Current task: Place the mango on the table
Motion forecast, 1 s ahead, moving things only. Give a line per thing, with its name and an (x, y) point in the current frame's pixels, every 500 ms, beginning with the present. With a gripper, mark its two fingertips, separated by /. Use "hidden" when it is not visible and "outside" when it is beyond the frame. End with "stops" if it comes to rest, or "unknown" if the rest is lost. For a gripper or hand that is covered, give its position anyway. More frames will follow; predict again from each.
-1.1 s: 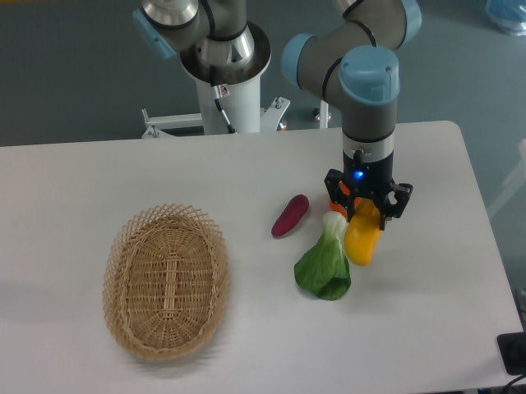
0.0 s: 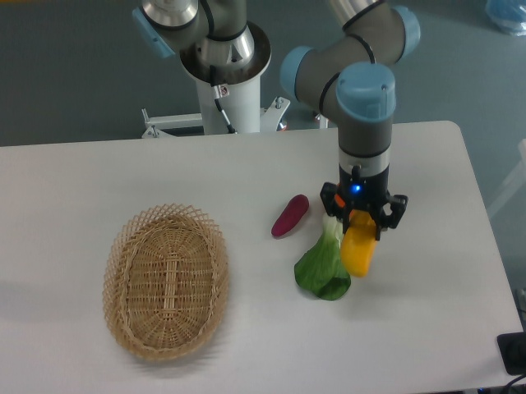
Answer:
yellow mango: (358, 244) (348, 309) (330, 337)
black robot gripper: (346, 231)/(377, 238) (333, 297)/(365, 300) (316, 326)/(348, 326)

